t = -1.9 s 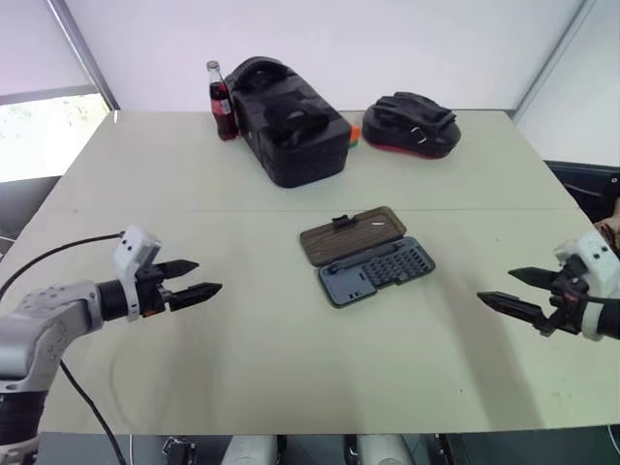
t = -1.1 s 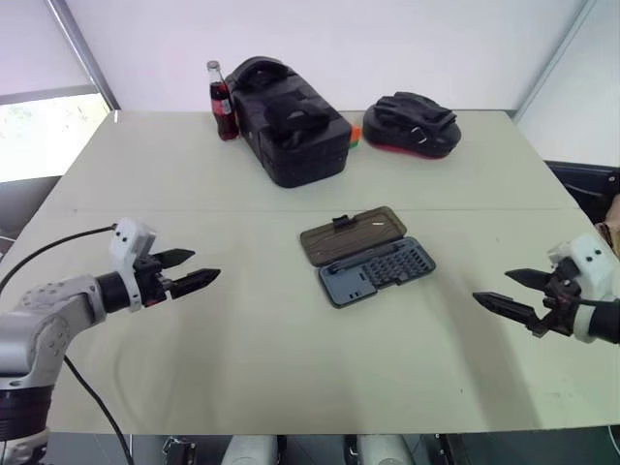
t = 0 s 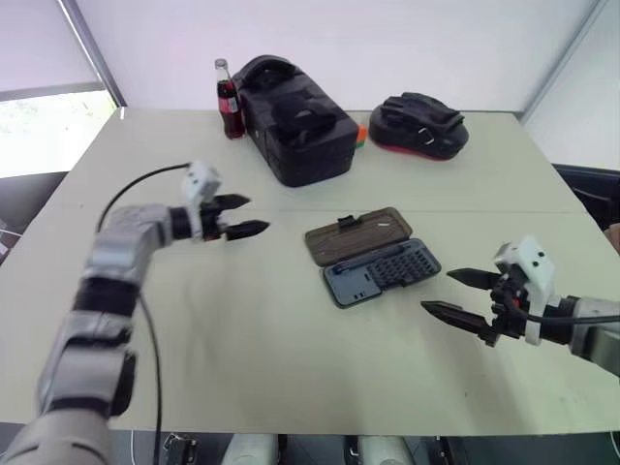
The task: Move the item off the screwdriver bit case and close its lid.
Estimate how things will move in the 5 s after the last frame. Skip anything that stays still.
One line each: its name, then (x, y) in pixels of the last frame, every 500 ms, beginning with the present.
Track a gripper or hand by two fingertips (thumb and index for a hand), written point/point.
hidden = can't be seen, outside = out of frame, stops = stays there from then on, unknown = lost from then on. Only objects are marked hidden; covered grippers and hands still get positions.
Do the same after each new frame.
screwdriver bit case with translucent lid: (367, 257) (367, 257) (367, 254) (367, 251) (360, 269) (339, 296) (330, 311) (325, 313) stops
left gripper: (251, 200)/(270, 224) (307, 213)/(325, 236) (311, 222)/(321, 235) (315, 231)/(317, 233) (312, 236)/(314, 239) (299, 250)/(301, 254) (294, 259)/(296, 263) (288, 263)/(290, 266) (288, 263)/(290, 266) (288, 250)/(293, 277) (270, 227)/(280, 254)
right gripper: (446, 273)/(420, 303) (437, 271)/(405, 297) (438, 276)/(405, 300) (439, 281)/(405, 303) (442, 275)/(407, 297) (441, 276)/(407, 298) (438, 276)/(406, 298) (433, 273)/(401, 296) (432, 280)/(404, 311) (428, 285)/(400, 315) (435, 266)/(407, 297)
human hand: outside outside outside outside (611, 234)/(615, 251) (610, 232)/(615, 250) (609, 231)/(614, 249) (603, 226)/(610, 243) (601, 223)/(608, 240) (601, 222)/(610, 240) (597, 215)/(605, 233)

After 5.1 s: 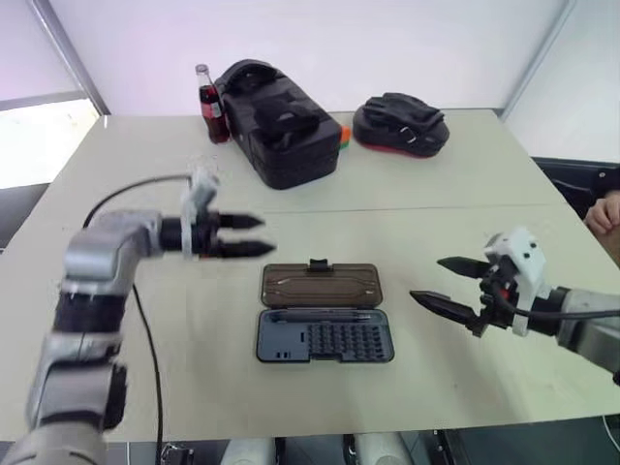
screwdriver bit case with translucent lid: (325, 313) (325, 313) (325, 313) (325, 313) (322, 314) (322, 311) (321, 305) (314, 306) (315, 308) (320, 305) (320, 305)
left gripper: (265, 222)/(276, 248) (280, 324)/(282, 328) (294, 334)/(294, 338) (295, 333)/(296, 337) (293, 333)/(294, 337) (293, 332)/(294, 336) (297, 326)/(298, 331) (295, 287)/(296, 291) (269, 202)/(270, 205) (268, 252)/(269, 256) (284, 255)/(285, 259)
right gripper: (437, 262)/(409, 293) (411, 247)/(390, 282) (384, 239)/(370, 274) (359, 250)/(355, 284) (351, 264)/(350, 269) (350, 262)/(350, 265) (357, 246)/(357, 250) (357, 249)/(357, 253) (361, 254)/(360, 257) (363, 249)/(362, 257) (368, 234)/(361, 268)
human hand: (596, 213)/(604, 232) (597, 216)/(604, 235) (598, 220)/(605, 238) (594, 218)/(602, 238) (589, 221)/(597, 239) (587, 221)/(595, 239) (594, 221)/(602, 239) (597, 217)/(605, 236) (600, 217)/(608, 236) (610, 225)/(617, 242) (610, 225)/(617, 242)

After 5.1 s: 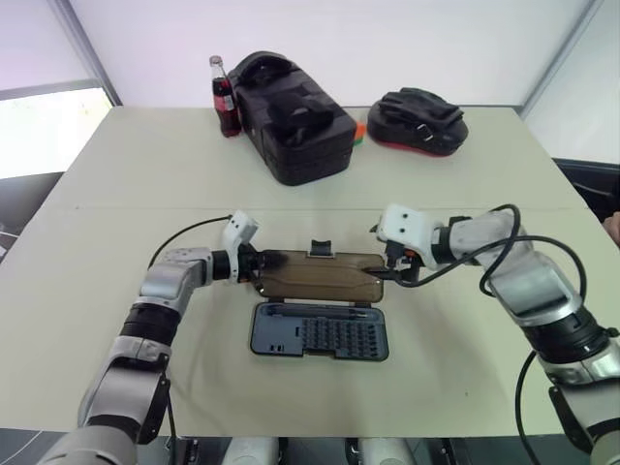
screwdriver bit case with translucent lid: (320, 305) (320, 315) (321, 327) (321, 327) (321, 327) (321, 327) (320, 324) (318, 324) (317, 323) (321, 320) (315, 325)
left gripper: (287, 256)/(288, 260) (283, 283)/(283, 287) (278, 317)/(277, 322) (299, 303)/(298, 308) (323, 274)/(322, 278) (334, 284)/(332, 288) (337, 297)/(334, 300) (334, 297)/(331, 300) (335, 295)/(332, 298) (340, 266)/(338, 270) (296, 207)/(296, 211)
right gripper: (369, 231)/(361, 270) (390, 225)/(378, 265) (412, 228)/(392, 267) (391, 259)/(377, 295) (339, 336)/(336, 344) (318, 352)/(317, 356) (316, 353)/(315, 357) (313, 348)/(312, 352) (312, 343)/(311, 347) (333, 329)/(332, 333) (397, 317)/(397, 321)
human hand: (610, 225)/(617, 242) (609, 223)/(616, 240) (608, 221)/(615, 238) (610, 223)/(617, 241) (608, 224)/(616, 242) (608, 224)/(615, 242) (608, 224)/(615, 242) (601, 223)/(609, 242) (595, 226)/(602, 245) (604, 231)/(612, 250) (601, 223)/(608, 242)

